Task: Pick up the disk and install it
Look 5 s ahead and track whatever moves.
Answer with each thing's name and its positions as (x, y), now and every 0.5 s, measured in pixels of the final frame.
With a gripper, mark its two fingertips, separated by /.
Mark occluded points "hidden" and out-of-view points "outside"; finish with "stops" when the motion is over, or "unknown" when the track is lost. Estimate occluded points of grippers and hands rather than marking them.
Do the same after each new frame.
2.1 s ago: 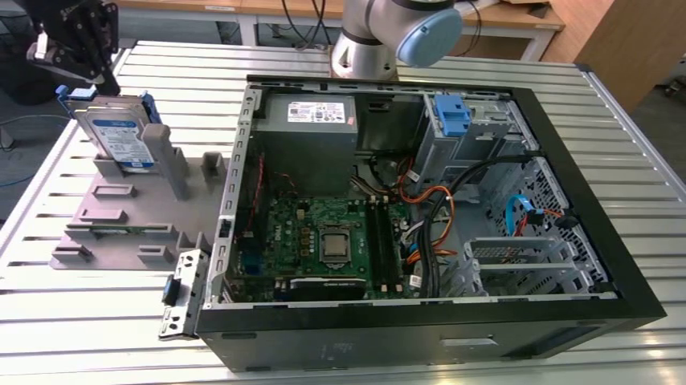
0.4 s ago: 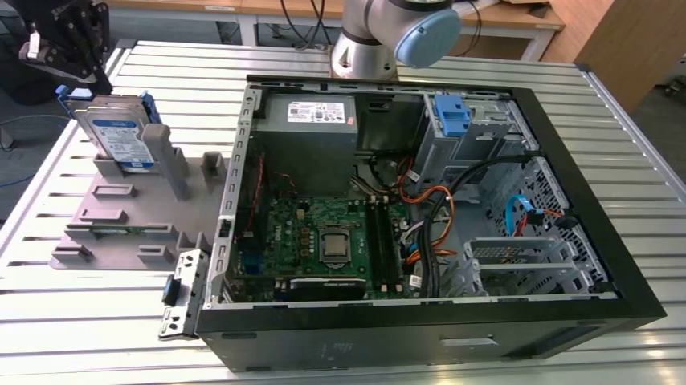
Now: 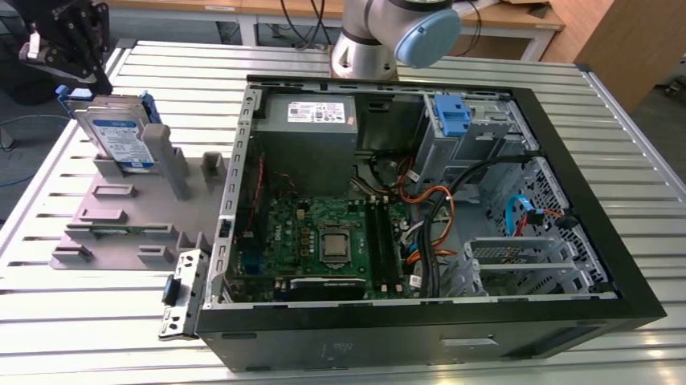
gripper: (95, 117)/(95, 117) (95, 117)/(95, 117) (95, 117)/(95, 117) (96, 118)/(96, 119) (97, 118)/(97, 118) (97, 117)/(97, 118) (97, 117)/(97, 118) (101, 111)/(93, 124) (103, 105)/(90, 128) stops

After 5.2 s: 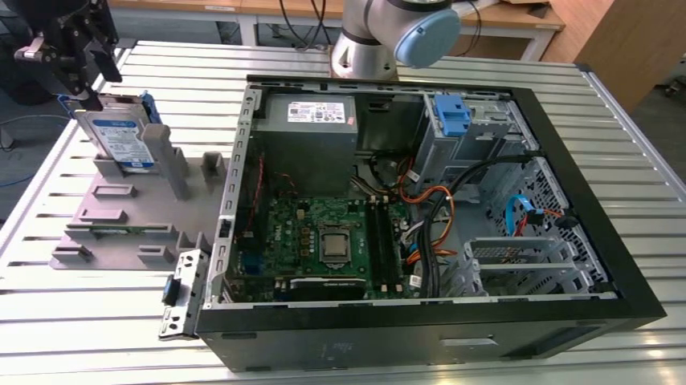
gripper: (104, 105)/(88, 134) (105, 107)/(90, 137) (106, 111)/(92, 140) (108, 116)/(95, 145) (110, 118)/(97, 147) (111, 120)/(98, 149) stops

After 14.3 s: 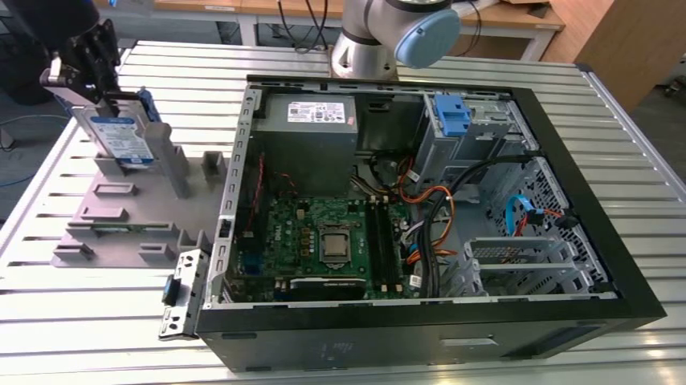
hard disk in blue caddy: (115, 127) (115, 127) (115, 127) (115, 127) (112, 122) (109, 116) (105, 108) (100, 98) (95, 87) (90, 77) (84, 66)
gripper: (109, 125)/(103, 138) (108, 125)/(103, 139) (108, 125)/(103, 139) (108, 125)/(103, 139) (106, 122)/(101, 136) (102, 115)/(96, 129) (95, 105)/(89, 119) (88, 95)/(81, 108) (80, 82)/(72, 96) (71, 68)/(63, 82) (64, 58)/(56, 71)

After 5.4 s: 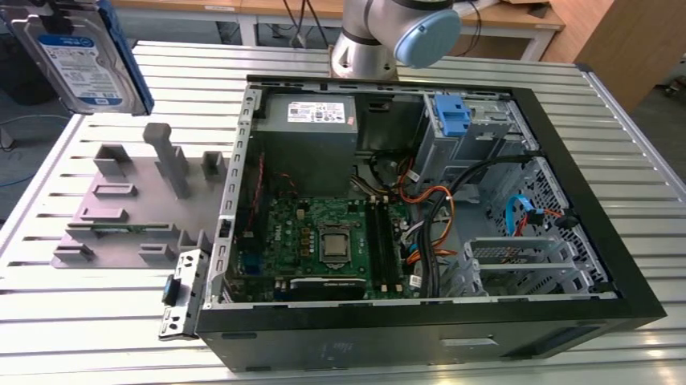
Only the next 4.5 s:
hard disk in blue caddy: (80, 59) (75, 46) (70, 33) (65, 23) (63, 18) (62, 17) (62, 16) (63, 16) (65, 16) (70, 17)
gripper: (58, 49)/(49, 63) (50, 36)/(40, 50) (40, 22)/(30, 36) (31, 8)/(21, 22) (27, 2)/(16, 15) (26, 0)/(15, 14) (26, 0)/(15, 14) outside/(15, 13) outside/(18, 13) outside/(25, 13)

